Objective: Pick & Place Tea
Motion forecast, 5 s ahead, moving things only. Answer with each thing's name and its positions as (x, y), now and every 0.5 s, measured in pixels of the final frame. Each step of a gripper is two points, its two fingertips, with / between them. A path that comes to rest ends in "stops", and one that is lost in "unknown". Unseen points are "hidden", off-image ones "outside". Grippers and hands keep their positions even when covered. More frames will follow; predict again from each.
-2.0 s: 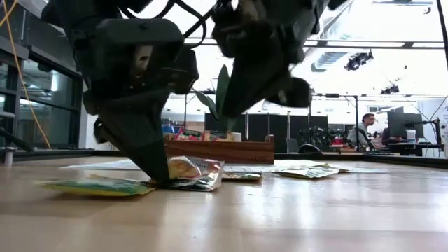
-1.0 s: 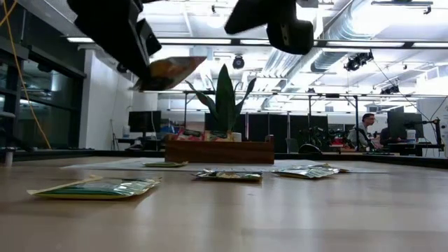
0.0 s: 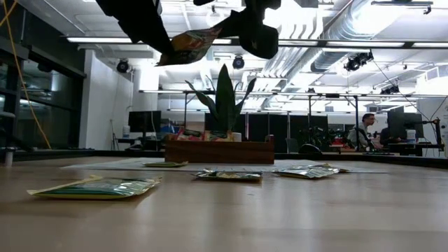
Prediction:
orange and red tea packet: (189, 47) (192, 41) (194, 42) (204, 39) hidden hidden hidden hidden hidden hidden hidden
robot's left gripper: (173, 54)/(173, 54) (178, 48)/(178, 48) (175, 52)/(175, 52) (157, 40)/(158, 36) (170, 12)/(172, 6) outside outside outside outside outside outside
robot's right gripper: (198, 3)/(205, 34) (195, 19)/(199, 32) (196, 25)/(197, 26) (210, 11)/(210, 12) outside outside outside outside outside outside outside

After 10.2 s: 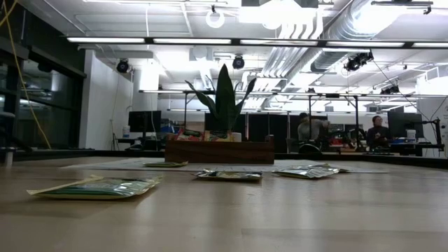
orange and red tea packet: hidden hidden (272, 2) (244, 64) (225, 106) (220, 122) (224, 128) (224, 130) (221, 129) (220, 132) (221, 135)
robot's left gripper: outside outside outside outside (114, 17)/(120, 6) (109, 21)/(112, 8) stops
robot's right gripper: outside outside outside (236, 51)/(236, 51) (221, 92)/(221, 92) (220, 111)/(220, 111) (222, 113)/(222, 113) (219, 114)/(219, 114) (217, 112)/(217, 112) (214, 117)/(214, 117) (214, 121)/(214, 121)

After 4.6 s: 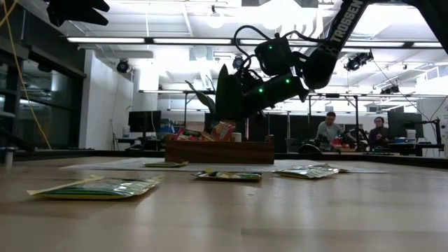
robot's right gripper: (214, 117)/(214, 117) (214, 121)/(214, 121) (212, 120)/(217, 123) (210, 114)/(215, 118) (212, 117)/(214, 118) (212, 113)/(212, 113) (213, 115)/(213, 115) (214, 119)/(214, 119) (214, 118)/(214, 118) (211, 116)/(214, 119) (212, 101)/(218, 106)

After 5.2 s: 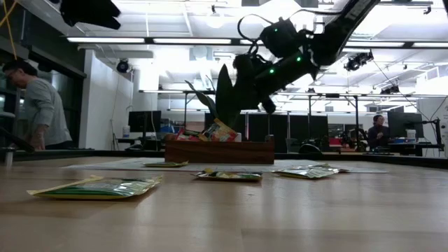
robot's left gripper: (121, 26)/(121, 14) (170, 56)/(172, 48) (194, 100)/(199, 92) (197, 111)/(201, 104) (196, 119)/(197, 113) (198, 129)/(201, 125) (203, 126)/(206, 122) (204, 133)/(207, 130) (205, 132)/(206, 130) (208, 128)/(208, 128) (205, 120)/(205, 120)
robot's right gripper: (221, 102)/(226, 107) (233, 105)/(238, 111) (237, 109)/(241, 114) (239, 111)/(243, 116) (240, 113)/(245, 118) (241, 114)/(245, 119) (241, 114)/(245, 119) (241, 115)/(246, 119) (243, 116)/(247, 120) (245, 118)/(249, 122) (250, 123)/(255, 127)

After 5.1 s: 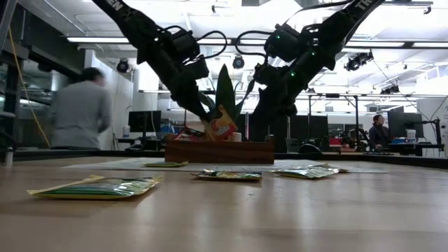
orange and red tea packet: (220, 125) (218, 127) (216, 128) (216, 127) (218, 135) (219, 138) stops
robot's left gripper: (207, 117)/(207, 117) (205, 120)/(205, 120) (203, 122)/(203, 122) (204, 121)/(204, 121) (203, 121)/(203, 122) (201, 113)/(203, 113) (177, 110)/(179, 109) (153, 109)/(158, 104) (155, 144)/(163, 142) (147, 173)/(157, 173) (138, 174)/(144, 177)
robot's right gripper: (250, 123)/(254, 127) (250, 123)/(254, 127) (250, 123)/(254, 127) (250, 123)/(254, 127) (250, 123)/(254, 127) (248, 117)/(252, 122) (252, 101)/(255, 109) (230, 80)/(232, 88) (211, 97)/(213, 105) (208, 102)/(211, 111) (206, 106)/(210, 116)

